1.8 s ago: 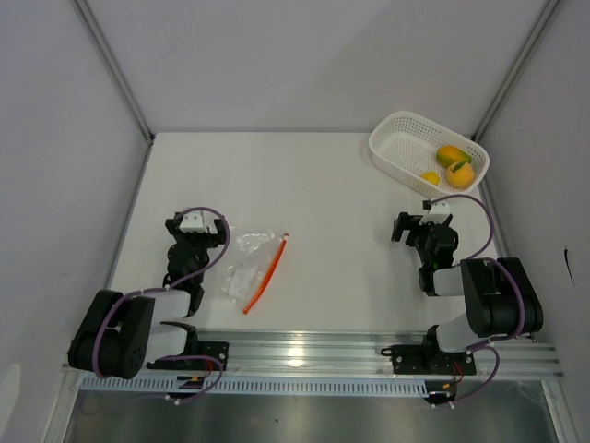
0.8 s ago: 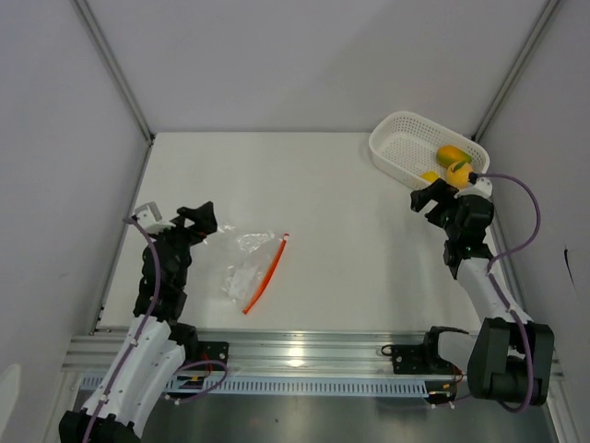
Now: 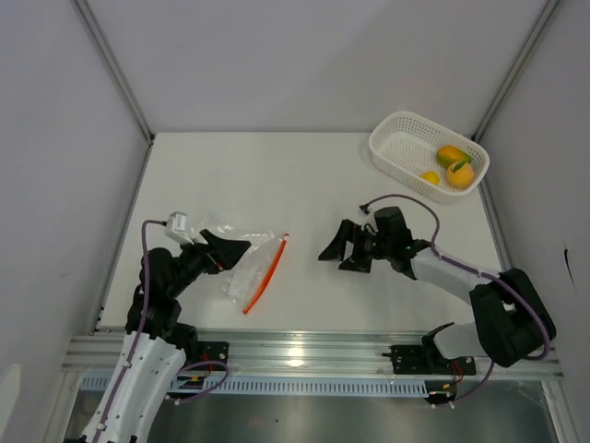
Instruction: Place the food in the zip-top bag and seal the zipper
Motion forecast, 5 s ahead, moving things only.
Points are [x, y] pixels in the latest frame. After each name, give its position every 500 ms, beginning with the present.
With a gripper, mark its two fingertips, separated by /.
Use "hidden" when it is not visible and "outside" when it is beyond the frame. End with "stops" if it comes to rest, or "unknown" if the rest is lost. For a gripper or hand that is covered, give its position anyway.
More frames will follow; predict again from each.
clear zip-top bag with orange zipper: [242, 261] [242, 261] [240, 256] [246, 248] [257, 244] [262, 244] [263, 240] [266, 238] [276, 240] [284, 241] [288, 241]
robot's left gripper: [230, 245]/[248, 241] [214, 245]/[237, 243] [219, 243]/[240, 241] [244, 256]/[269, 261] [258, 252]/[282, 257] [268, 247]/[291, 253] [281, 248]/[287, 250] [285, 246]/[285, 246] [292, 242]/[292, 242] [301, 242]/[301, 242] [304, 243]/[304, 243]
robot's right gripper: [320, 256]/[339, 265] [265, 262]/[280, 268] [255, 251]/[256, 251] [266, 239]/[266, 239] [280, 237]/[280, 237] [289, 237]/[289, 237] [288, 239]/[288, 239] [288, 232]/[312, 240] [321, 248]/[347, 253] [317, 241]/[338, 246] [315, 236]/[334, 242]

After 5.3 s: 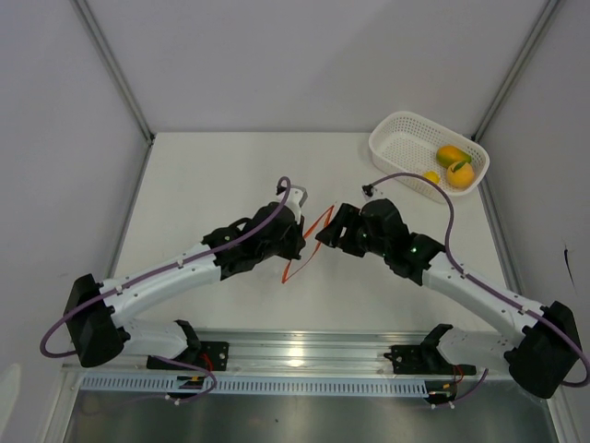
clear zip-top bag with orange zipper: [289, 241] [296, 238] [298, 235] [295, 233] stops
robot's left gripper: [304, 242]/[304, 242] [307, 234]/[307, 234] [284, 213]/[284, 213] [291, 219]/[291, 219] [291, 218]/[291, 218] [294, 217]/[294, 217] [294, 216]/[294, 216] [298, 219]/[298, 219] stops
robot's right gripper: [317, 236]/[334, 242] [322, 243]/[324, 244] [338, 247]/[338, 247] [327, 243]/[343, 245] [345, 203]/[373, 210] [410, 153]/[435, 170] [421, 146]/[443, 161] [422, 159]/[445, 173] [421, 167]/[443, 180] [419, 175]/[437, 186] [422, 175]/[433, 182]

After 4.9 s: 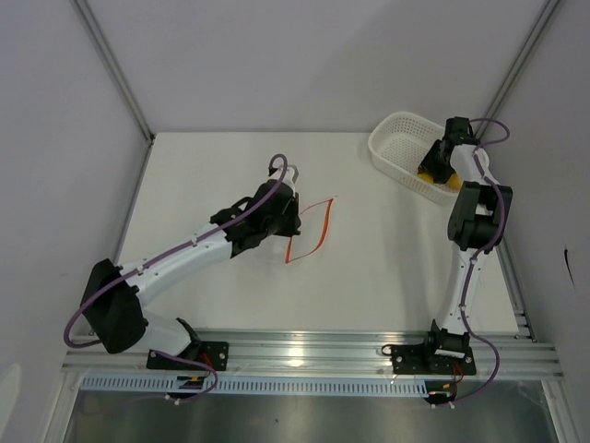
clear zip-top bag with orange zipper: [291, 233] [295, 230] [297, 226] [298, 222] [298, 223] [300, 230] [306, 235] stops
yellow pear: [426, 176] [429, 169] [411, 162] [363, 185] [331, 214] [327, 227] [311, 245] [305, 245] [296, 244] stops
robot's left gripper: [299, 222]/[299, 222] [302, 221]/[302, 221] [307, 216]/[307, 216] [310, 213]/[310, 213] [311, 214]/[311, 214] [315, 221]/[315, 221] [313, 223]/[313, 223] [317, 222]/[317, 222] [315, 232]/[315, 232] stops
robot's right gripper: [422, 175]/[433, 182] [425, 170]/[436, 177] [426, 140]/[440, 147] [360, 175]/[377, 175] [333, 204]/[349, 200] [318, 212]/[338, 207] [352, 184]/[383, 188] [422, 158]/[450, 174] [443, 145]/[470, 161] [442, 164]/[468, 177] [448, 168]/[473, 180]

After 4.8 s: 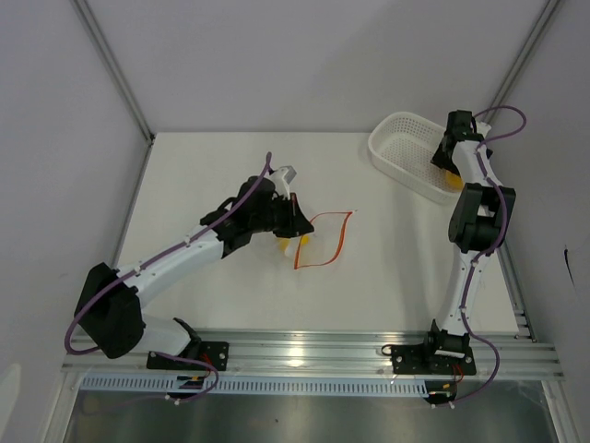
clear zip-top bag with orange zipper: [306, 238] [306, 238] [306, 240] [306, 240] [306, 238] [309, 236] [318, 228] [320, 228] [320, 228] [323, 231] [326, 233]
yellow pear: [293, 241] [293, 241] [292, 242] [292, 242] [293, 241] [297, 240] [306, 237] [308, 236] [312, 238] [316, 242] [315, 244]
orange with green leaf: [458, 175] [458, 175] [458, 175] [459, 174] [464, 164] [439, 163] [401, 173] [362, 198] [353, 222] [350, 223] [342, 236]
robot's left gripper: [313, 228]/[313, 228] [313, 228]/[313, 228] [314, 231]/[314, 231] [314, 231]/[314, 231] [314, 229]/[314, 229] [318, 227]/[318, 227] [325, 216]/[325, 216] [330, 215]/[330, 215] [332, 216]/[332, 216] stops
robot's right gripper: [445, 169]/[471, 181] [449, 167]/[474, 179] [452, 166]/[474, 177] [455, 165]/[473, 175] [460, 154]/[479, 166] [435, 152]/[455, 164] [396, 161]/[419, 170] [354, 192]/[377, 194] [344, 215]/[365, 215] stops

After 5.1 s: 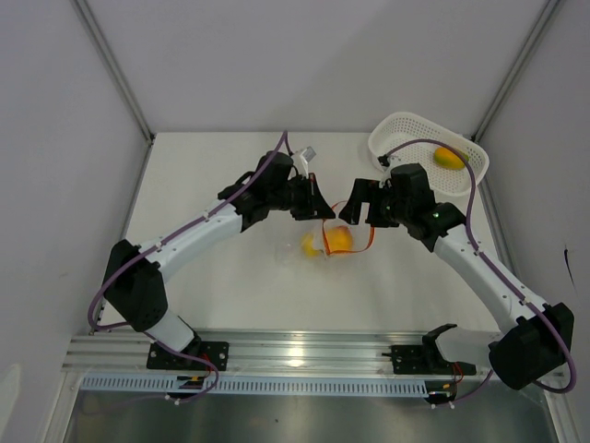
clear zip-top bag with orange zipper: [326, 234] [326, 233] [324, 239] [322, 249] [316, 256] stops
orange with green leaf: [338, 241] [323, 242] [314, 247] [309, 253] [304, 256] stops
orange-green mango: [451, 157] [451, 157] hidden [451, 157] [451, 157] [448, 157] hidden [427, 153] [413, 149] [409, 150] [409, 151]
white perforated basket: [428, 157] [428, 157] [428, 157] [428, 157] [428, 157] [428, 157] [429, 156] [424, 155] [410, 156] [406, 159] [406, 159]
robot's left gripper: [335, 216]/[335, 216] [333, 216]/[333, 216] [326, 227]/[326, 227] [322, 238]/[322, 238] [315, 249]/[315, 249] [313, 251]/[313, 251] [314, 254]/[314, 254] [316, 255]/[316, 255] stops
robot's right gripper: [341, 215]/[368, 217] [358, 187]/[386, 192] [424, 140]/[453, 156] [432, 142]/[459, 154] [428, 150]/[456, 153] [428, 158]/[455, 151] [436, 163]/[463, 156] [431, 162]/[457, 155] [416, 161]/[442, 153] [409, 159]/[436, 152] [400, 148]/[425, 137]

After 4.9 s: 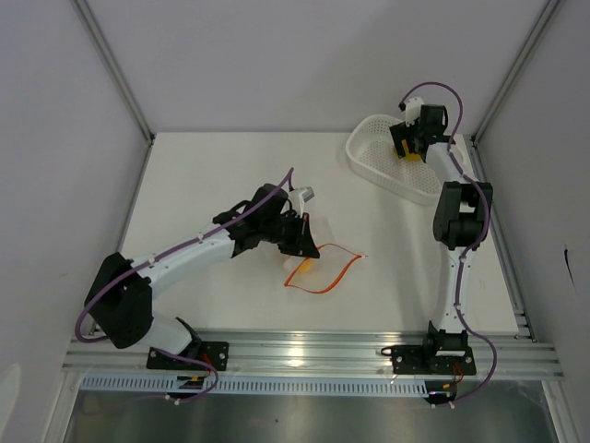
clear zip-top bag with orange zipper: [317, 258] [317, 258] [317, 258] [317, 259] [320, 259] [324, 254] [327, 244] [335, 245] [342, 247] [343, 250] [345, 252]
yellow pear: hidden hidden hidden hidden [296, 255] [300, 251] [307, 247] [314, 249] [323, 253] [325, 255] hidden
orange with green leaf: [302, 259] [302, 259] [302, 259] [303, 259] [305, 260] [312, 259] [318, 255] [325, 255] [331, 256] [332, 258] [336, 260]
orange-green mango: [409, 150] [407, 152] hidden [398, 147] hidden [366, 155] [365, 225] [361, 255] [356, 253] [350, 260] [348, 263]
robot's left gripper: [319, 256]/[319, 256] [319, 256]/[319, 256] [319, 256]/[319, 256] [319, 256]/[319, 256] [324, 252]/[324, 252] [328, 245]/[328, 245] [332, 233]/[332, 233] [337, 234]/[337, 234] [346, 237]/[346, 237] stops
robot's right gripper: [401, 149]/[427, 139] [391, 159]/[413, 148] [391, 158]/[411, 150] [391, 154]/[405, 150] [388, 148]/[403, 146] [363, 164]/[380, 165] [361, 242]/[376, 240] [357, 267]/[371, 269] [350, 252]/[363, 261] [351, 239]/[374, 255] [365, 237]/[394, 242]

